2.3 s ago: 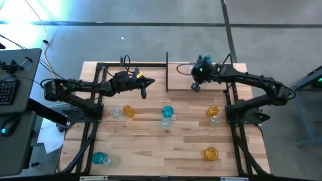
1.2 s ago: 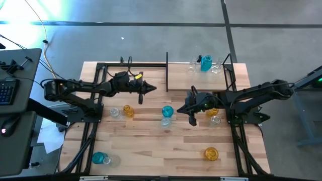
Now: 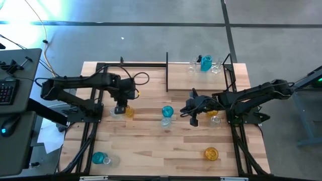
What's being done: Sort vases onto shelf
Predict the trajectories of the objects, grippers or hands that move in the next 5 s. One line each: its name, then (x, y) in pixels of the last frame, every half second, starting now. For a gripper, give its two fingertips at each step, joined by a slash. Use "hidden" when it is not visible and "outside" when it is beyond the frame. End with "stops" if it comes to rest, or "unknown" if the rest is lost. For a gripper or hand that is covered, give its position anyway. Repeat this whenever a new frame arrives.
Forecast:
small amber glass vase: (129, 111) (129, 111) (129, 111) (138, 108) (152, 102) (164, 99) (166, 101) stops
robot's left gripper: (127, 102)/(126, 107) (127, 103)/(127, 107) (127, 107)/(126, 109) (127, 107)/(127, 108) (141, 100)/(141, 100) (162, 94)/(162, 94) (163, 99)/(163, 99) (163, 100)/(163, 101) (167, 95)/(167, 98) (173, 93)/(173, 93) (161, 92)/(161, 92)
robot's right gripper: (181, 112)/(181, 111) (181, 112)/(181, 112) (181, 112)/(181, 112) (182, 112)/(182, 112) (185, 110)/(185, 110) (193, 100)/(193, 100) (193, 99)/(193, 99) (192, 100)/(192, 100) (192, 100)/(192, 99) (191, 101)/(193, 95) (176, 104)/(179, 94)

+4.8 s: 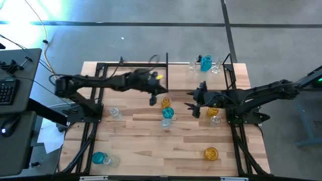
small amber glass vase: (166, 103) (166, 103) (166, 103) (165, 103) (168, 100) (171, 95) (175, 85) (179, 70) (180, 68) stops
robot's left gripper: (168, 92)/(168, 92) (155, 89)/(155, 89) (154, 88)/(154, 88) (154, 88)/(154, 88) (154, 89)/(154, 89) (154, 89)/(154, 89) (153, 85)/(153, 85) stops
robot's right gripper: (184, 103)/(186, 94) (168, 104)/(172, 96) (164, 104)/(168, 96) (164, 103)/(166, 99) (164, 103)/(165, 100) (164, 100)/(166, 96) (178, 82)/(181, 79) (179, 66)/(182, 64) (179, 66)/(182, 65) (179, 66)/(184, 64) (179, 65)/(186, 61)

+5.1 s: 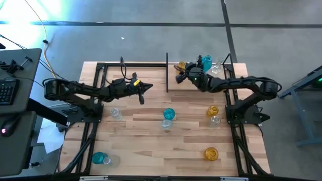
robot's right gripper: (179, 67)/(185, 64) (182, 72)/(182, 72) (182, 70)/(183, 69) (182, 69)/(182, 68) (176, 82)/(177, 82) (173, 101)/(173, 101) (177, 102)/(177, 102) (178, 103)/(180, 98) (177, 112)/(180, 104) (201, 125)/(207, 119) (212, 149)/(219, 144)

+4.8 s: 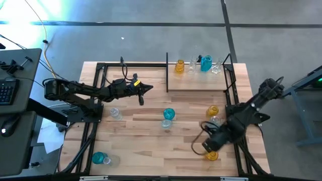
wide amber glass vase: (211, 154) (211, 154) (209, 153) (202, 143) (195, 120) (187, 98) (182, 81) (180, 80) stops
robot's right gripper: (209, 145)/(216, 139) (213, 154)/(220, 148) (211, 152)/(216, 147) (205, 143)/(205, 142) (193, 98)/(193, 97) (189, 79)/(190, 79) (184, 79)/(185, 79) (181, 77)/(183, 75) (179, 69)/(182, 65) (181, 83)/(182, 82) (179, 84)/(179, 84)

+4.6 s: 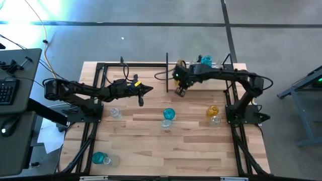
robot's right gripper: (182, 85)/(182, 84) (180, 83)/(180, 83) (181, 80)/(181, 80) (181, 79)/(181, 79) (181, 78)/(181, 78) (181, 78)/(181, 78) (182, 79)/(182, 79) (175, 92)/(175, 92) (171, 102)/(171, 102) (167, 104)/(167, 104) (167, 104)/(167, 104)

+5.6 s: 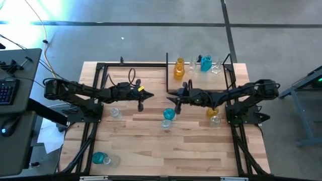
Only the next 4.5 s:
clear glass vase: (112, 161) (112, 161) (112, 161) (112, 161) (112, 161) (113, 160) (119, 153) (140, 130) (146, 123) (146, 123)
robot's left gripper: (154, 95)/(154, 95) (147, 111)/(147, 111) (126, 133)/(125, 134) (109, 148)/(108, 153) (107, 153)/(107, 159) (107, 155)/(107, 158) (116, 151)/(116, 151) (136, 128)/(136, 128) (142, 119)/(142, 120) (144, 117)/(143, 120)
robot's right gripper: (167, 97)/(168, 93) (164, 99)/(165, 95) (164, 102)/(165, 98) (164, 102)/(165, 98) (164, 102)/(165, 98) (164, 104)/(165, 100) (165, 106)/(165, 102) (175, 108)/(176, 104) (178, 114)/(179, 110) (178, 115)/(179, 110)

